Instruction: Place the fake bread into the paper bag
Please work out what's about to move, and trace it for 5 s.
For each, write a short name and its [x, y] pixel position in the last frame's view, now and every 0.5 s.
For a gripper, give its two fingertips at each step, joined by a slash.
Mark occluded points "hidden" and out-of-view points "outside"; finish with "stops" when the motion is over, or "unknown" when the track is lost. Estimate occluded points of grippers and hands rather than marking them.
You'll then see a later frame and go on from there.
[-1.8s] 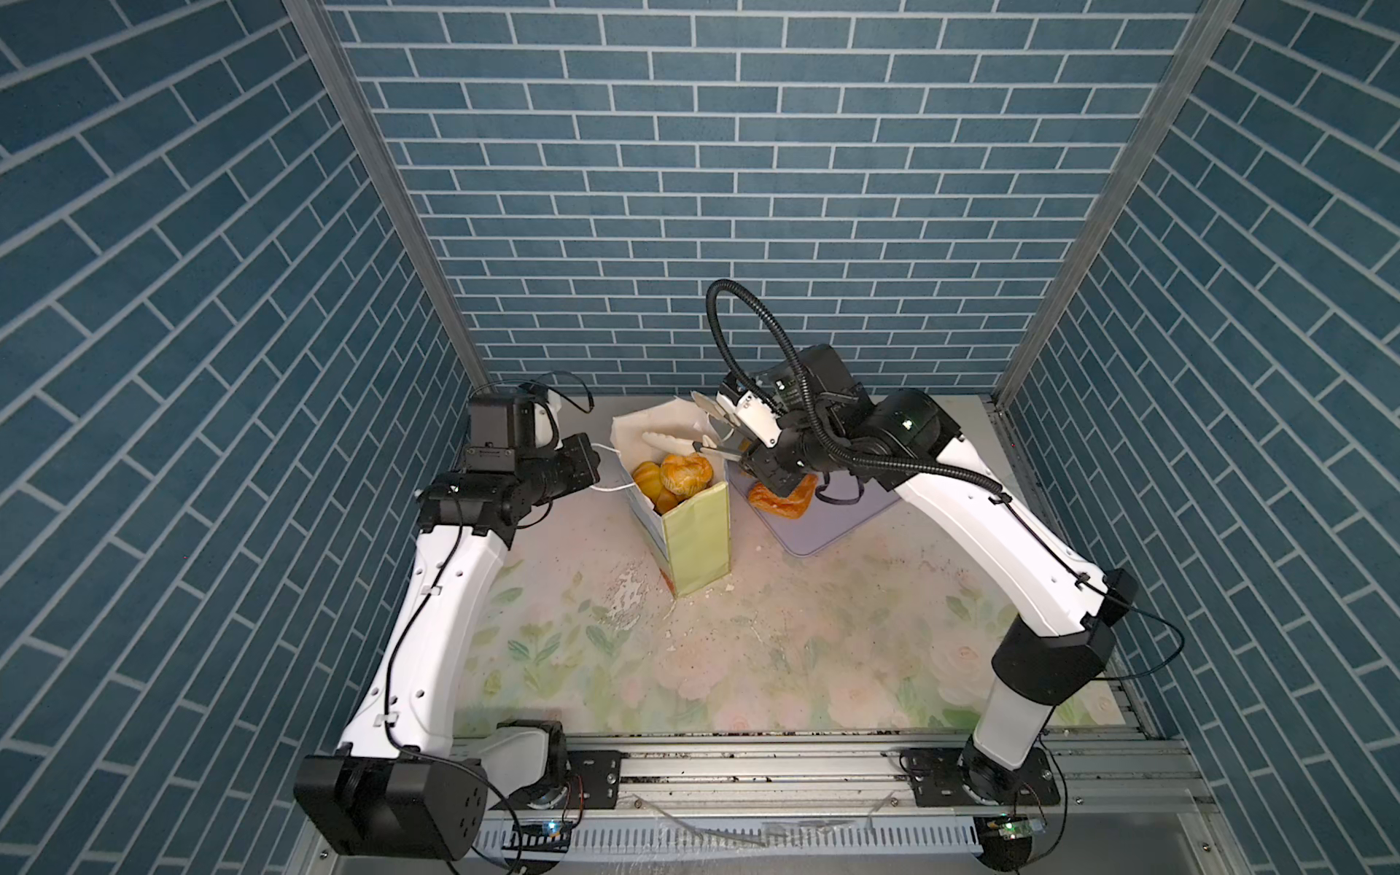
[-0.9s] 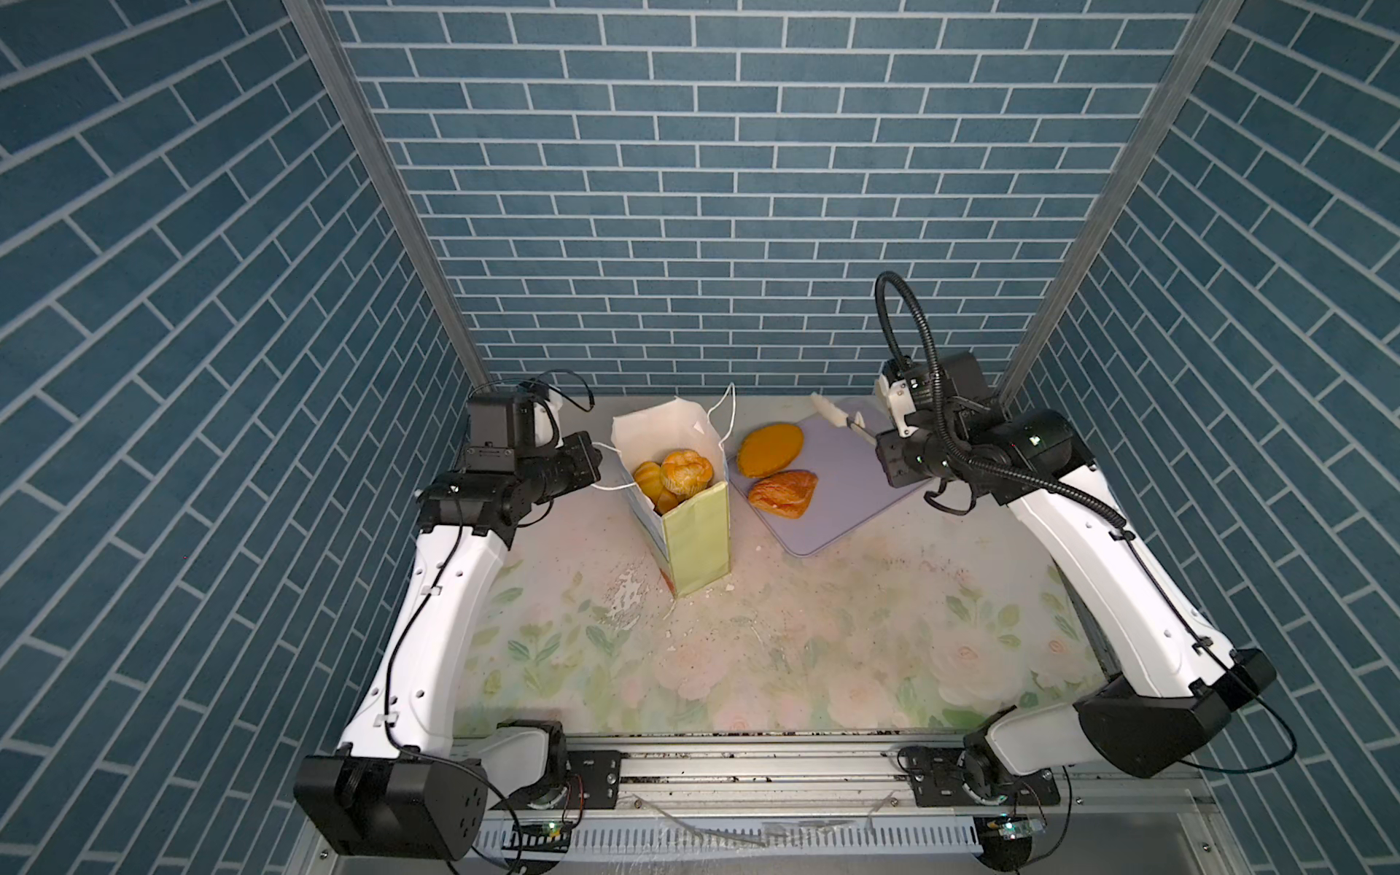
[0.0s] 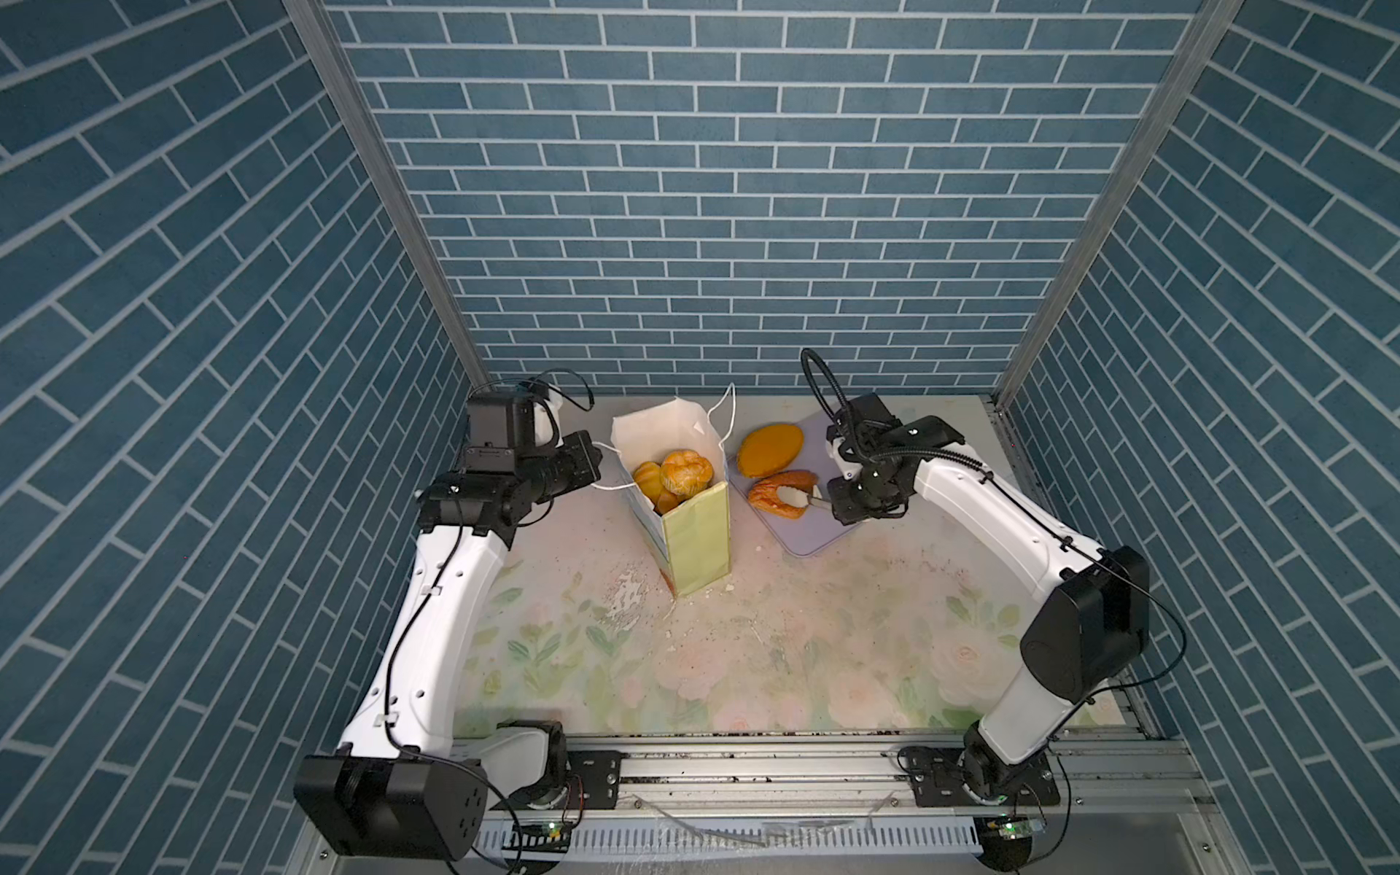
triangular reddish-orange pastry: [783, 494] [787, 494] [825, 488] [826, 490] [827, 492] [822, 490] [822, 490] [825, 492] [825, 422] [778, 363] [658, 424]
white-tipped metal tongs: [825, 497] [820, 494] [857, 492] [853, 486] [849, 479] [836, 483] [838, 483] [847, 481] [852, 427] [811, 379] [696, 431]
robot's right gripper: [835, 514]/[859, 507] [827, 510]/[850, 502] [866, 510]/[890, 500] [858, 502]/[883, 495] [842, 494]/[868, 495] [828, 503]/[853, 506] [832, 504]/[851, 505] [841, 498]/[859, 497] [856, 478]/[875, 477] [825, 393]/[845, 387] [720, 453]/[736, 439]

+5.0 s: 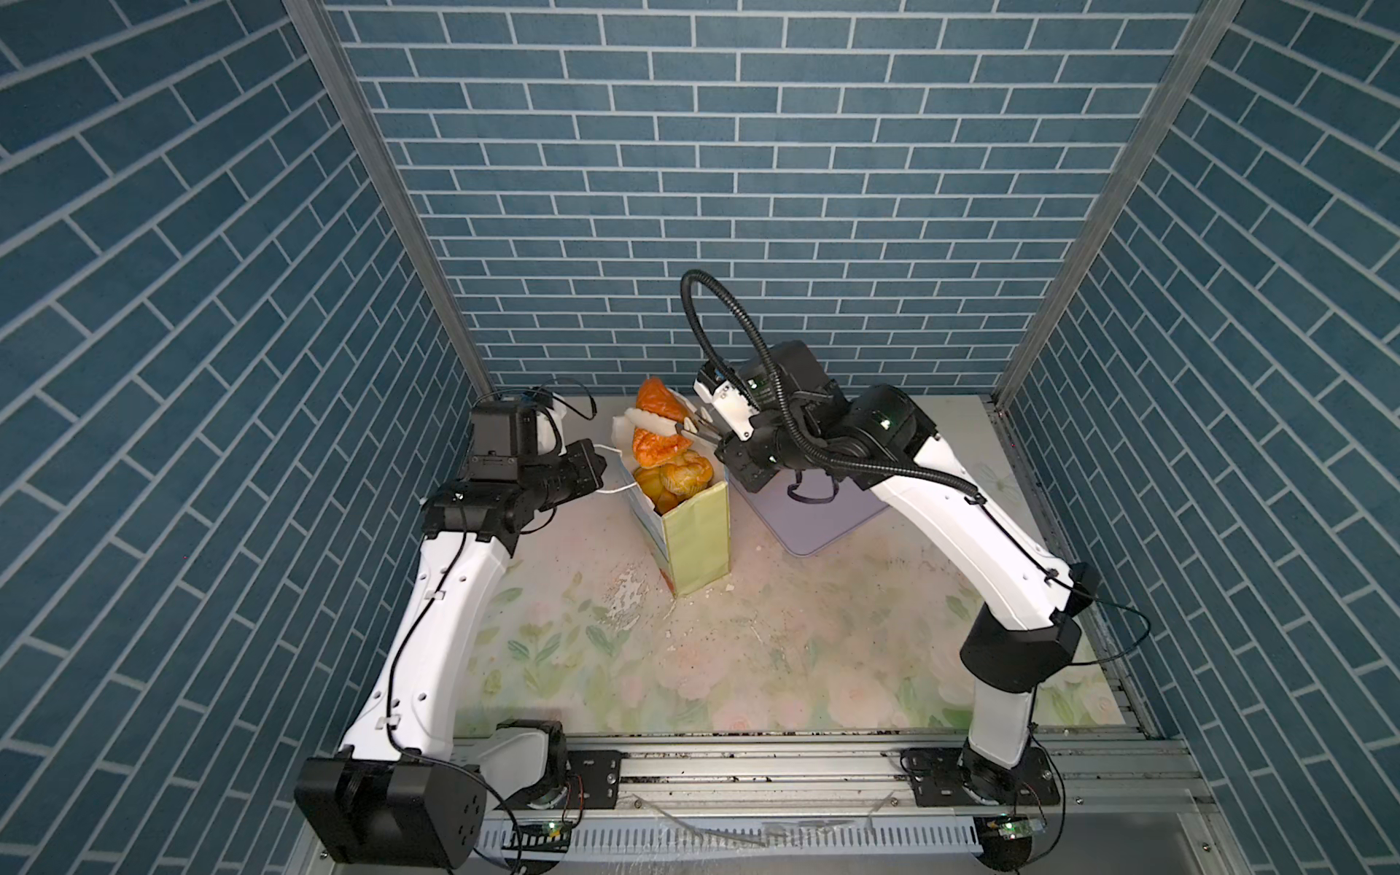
triangular reddish-orange pastry: [658, 424] [685, 474] stops
flat oval yellow-orange bread: hidden hidden hidden [768, 448] [768, 448] [766, 448] [766, 447] [771, 448] [786, 452] [798, 455] [801, 455]
white-tipped metal tongs: [696, 431] [714, 433] [805, 414] [867, 406] [813, 445] [794, 459] [796, 460] [811, 465] [835, 469] [829, 474] [818, 466]
robot's right gripper: [720, 453]/[736, 439] [724, 455]/[747, 433] [801, 403]/[829, 388] [857, 440]/[886, 441] [804, 469]/[828, 477] [784, 479]/[807, 488] [780, 473]/[800, 481] [791, 480]/[808, 486] [824, 484]/[839, 489] [822, 488]/[844, 495] [815, 479]/[838, 489]

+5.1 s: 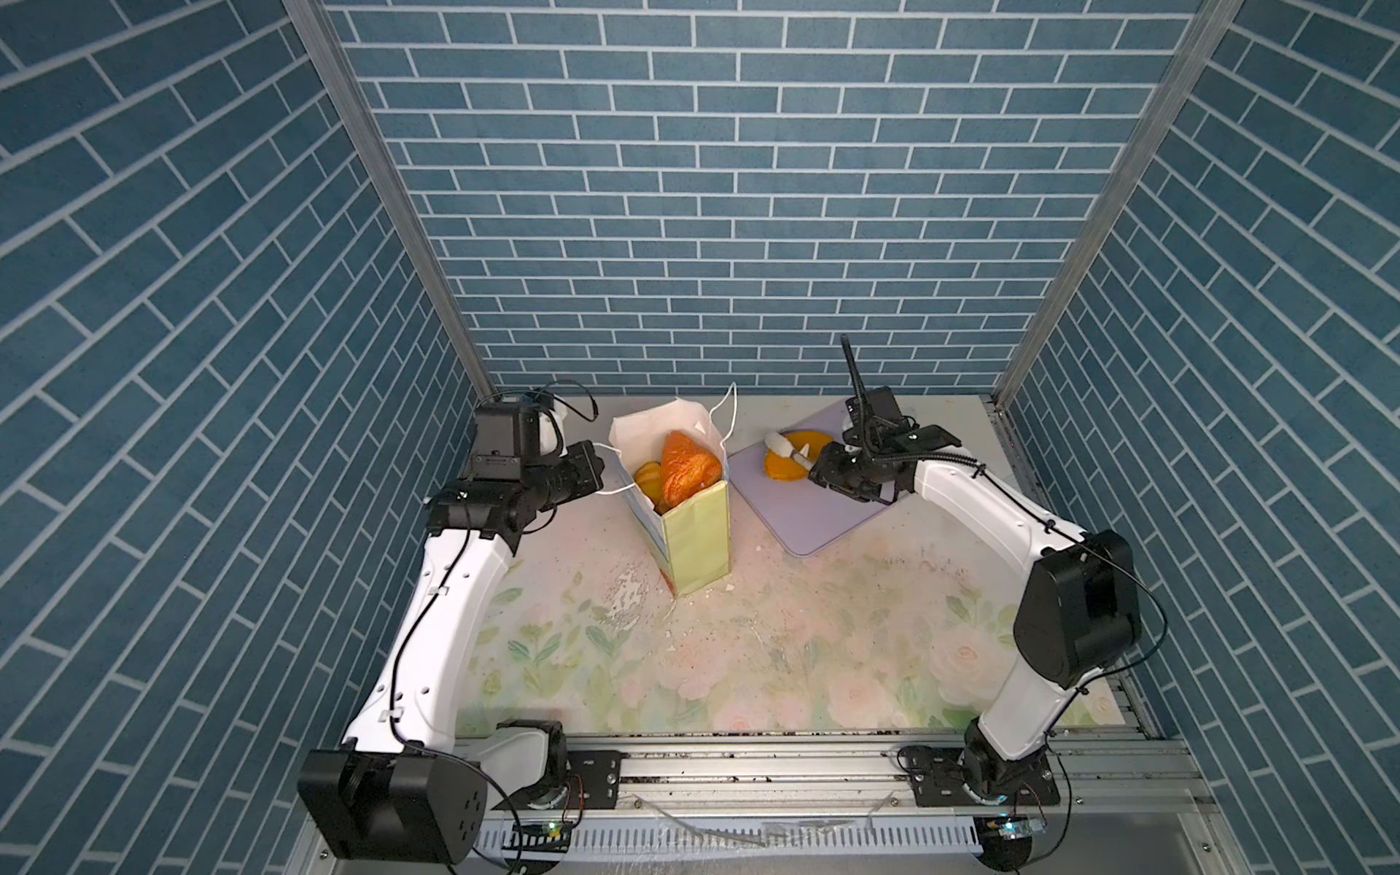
flat oval yellow-orange bread: [801, 455] [801, 453] [803, 461] [815, 435] [771, 345] [686, 409] [645, 468] [645, 470] [647, 494] stops
white-tipped metal tongs: [816, 464] [814, 468] [828, 468] [840, 452] [809, 380] [720, 438] [702, 429] [700, 453] [709, 472] [709, 433] [862, 383]
robot's left gripper: [602, 464]/[603, 464] [602, 464]/[603, 464] [602, 464]/[603, 464] [602, 464]/[603, 464] [602, 464]/[603, 464] [602, 464]/[603, 464] [602, 464]/[603, 464] [602, 464]/[602, 464] [605, 452]/[605, 452] [609, 448]/[609, 448] [553, 443]/[582, 434]
robot's right gripper: [811, 475]/[835, 485] [808, 488]/[826, 494] [822, 484]/[840, 487] [841, 467]/[861, 469] [833, 395]/[853, 393] [732, 452]/[750, 439] [727, 454]/[750, 435] [718, 473]/[729, 461] [721, 492]/[731, 482] [722, 461]/[733, 450] [867, 413]/[882, 407]

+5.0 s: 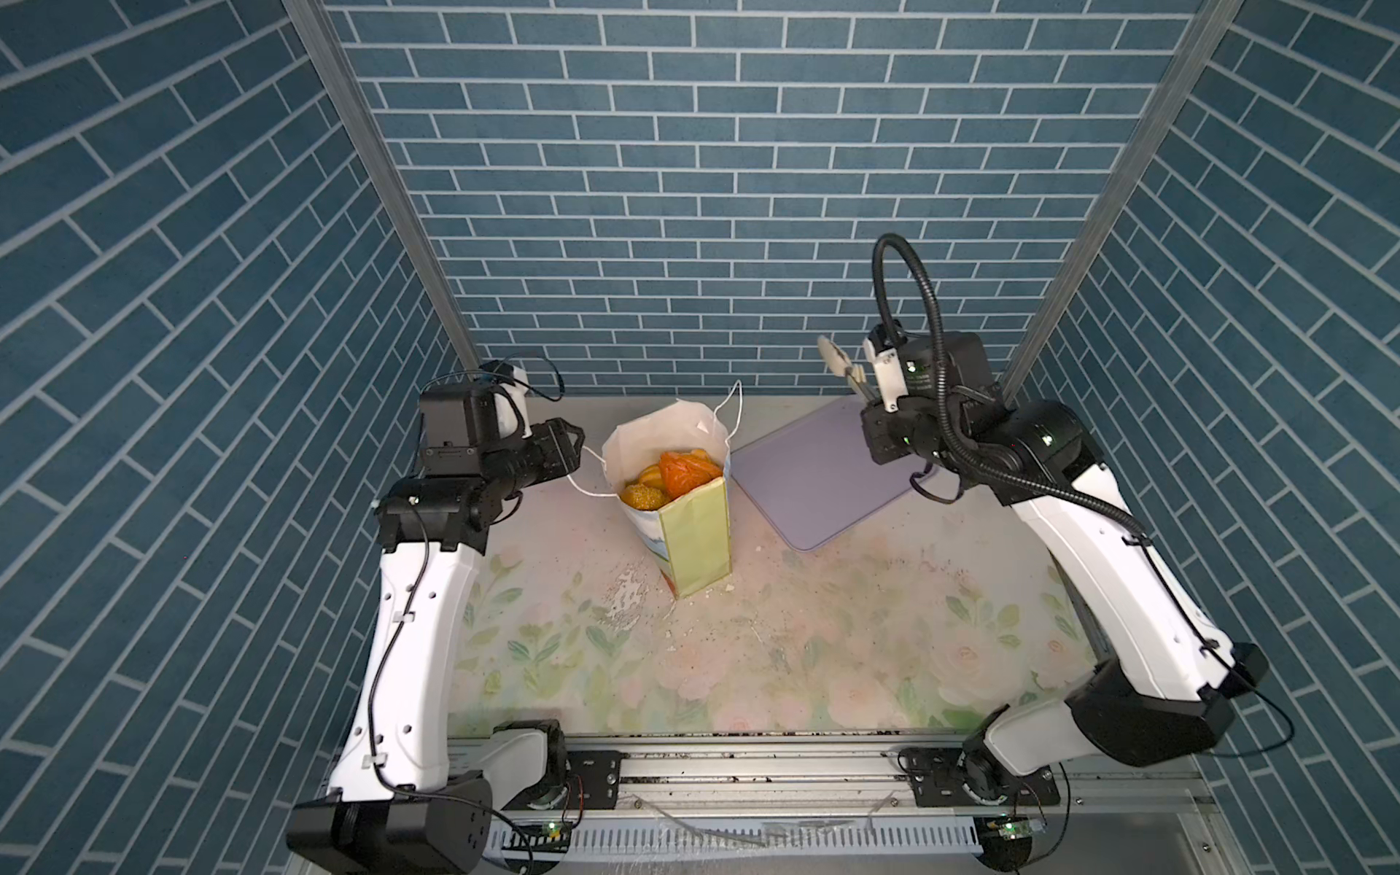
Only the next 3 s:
white-tipped metal tongs: [862, 383] [958, 505] [931, 532] stops
robot's left gripper: [553, 443]/[582, 434] [512, 449]/[545, 435] [517, 459]/[548, 445] [522, 469]/[553, 454] [518, 518]/[549, 506] [534, 550]/[568, 545] [548, 525]/[583, 522]
robot's right gripper: [867, 413]/[883, 407] [962, 543]/[977, 546] [923, 556]/[945, 562] [905, 556]/[955, 568] [928, 501]/[986, 514] [928, 498]/[981, 505] [920, 534]/[973, 538]

